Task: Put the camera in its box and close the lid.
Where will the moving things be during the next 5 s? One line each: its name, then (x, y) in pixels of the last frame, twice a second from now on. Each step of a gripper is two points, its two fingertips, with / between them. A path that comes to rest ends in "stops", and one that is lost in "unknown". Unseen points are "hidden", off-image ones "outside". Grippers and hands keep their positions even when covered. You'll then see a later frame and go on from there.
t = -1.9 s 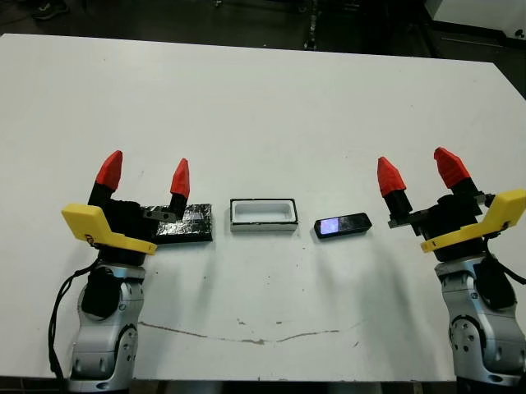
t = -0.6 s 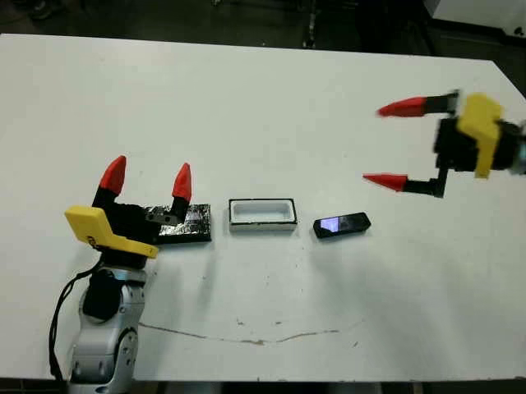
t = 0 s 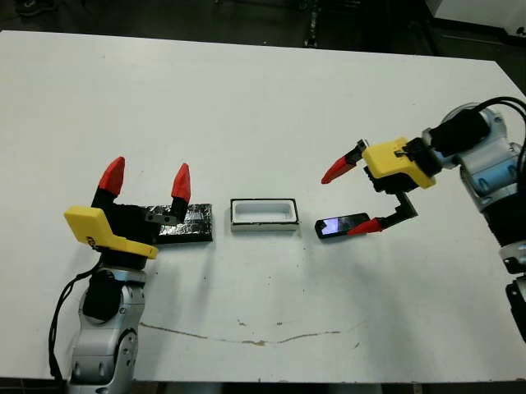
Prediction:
small black camera: (343, 226) (343, 226) (343, 226) (341, 217) (335, 197) (329, 176) (306, 169) (272, 173) (257, 190) (254, 202) (261, 206)
right gripper: (347, 233)/(321, 182) (339, 243)/(316, 194) (332, 249)/(313, 205) (325, 239)/(313, 203) (316, 210)/(312, 181) (308, 181)/(310, 159) (283, 170)/(290, 152) (248, 173)/(257, 154) (234, 192)/(241, 173) (230, 205)/(237, 187) (237, 211)/(242, 191)

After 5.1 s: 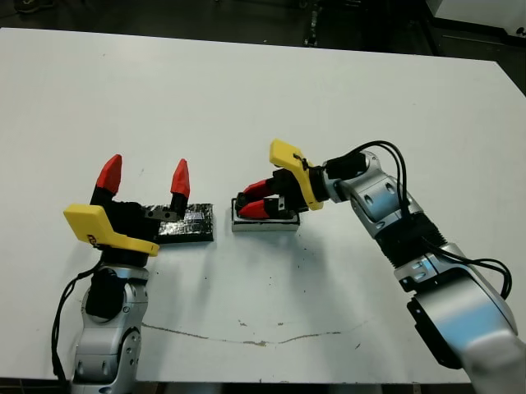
left gripper: (119, 154)/(183, 158) (119, 155)/(183, 159) (119, 156)/(183, 160) (123, 154)/(183, 164) (143, 142)/(182, 179) (164, 130)/(182, 194) (192, 173)/(187, 228) (202, 182)/(196, 237) (201, 195)/(194, 249) (200, 193)/(196, 245) (196, 194)/(197, 237)
right gripper: (238, 212)/(243, 192) (250, 216)/(252, 188) (261, 221)/(260, 184) (279, 222)/(278, 183) (324, 214)/(334, 188) (368, 205)/(390, 194) (372, 203)/(378, 199) stops

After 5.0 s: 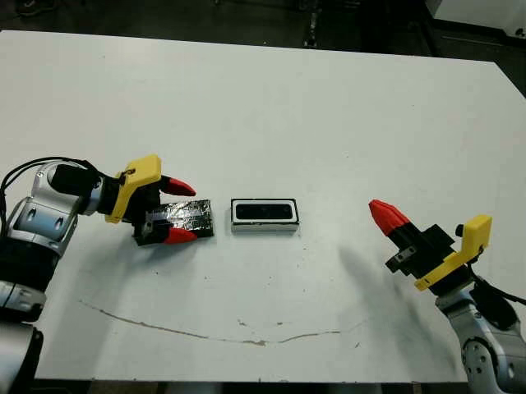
shiny black box lid: (174, 222) (174, 218) (182, 212) (197, 208) (210, 210) (224, 211) (242, 210) (263, 210) (268, 211) stops
left gripper: (196, 194)/(197, 237) (195, 198)/(198, 232) (199, 190)/(206, 222) (212, 185)/(222, 218) (228, 189)/(235, 222) (243, 191)/(248, 225) (260, 189)/(266, 224) (280, 189)/(285, 225) (286, 193)/(289, 227) (290, 194)/(292, 230) (295, 186)/(296, 233)

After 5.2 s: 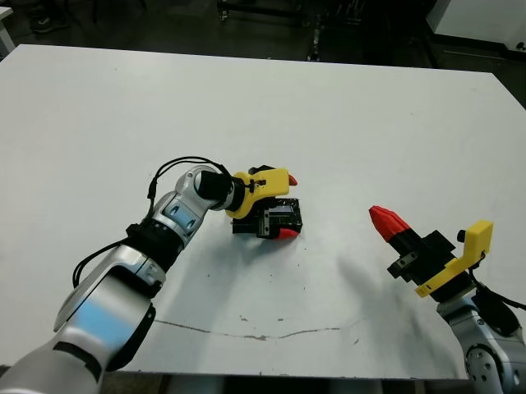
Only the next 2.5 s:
left gripper: (298, 183)/(298, 234) (294, 182)/(301, 231) (277, 183)/(291, 226) (226, 163)/(255, 196) (158, 130)/(208, 149) (153, 161)/(180, 167)
right gripper: (369, 209)/(374, 206) (369, 209)/(374, 206) (369, 209)/(374, 206) (371, 202)/(376, 199) (375, 190)/(380, 187) (393, 176)/(398, 174)

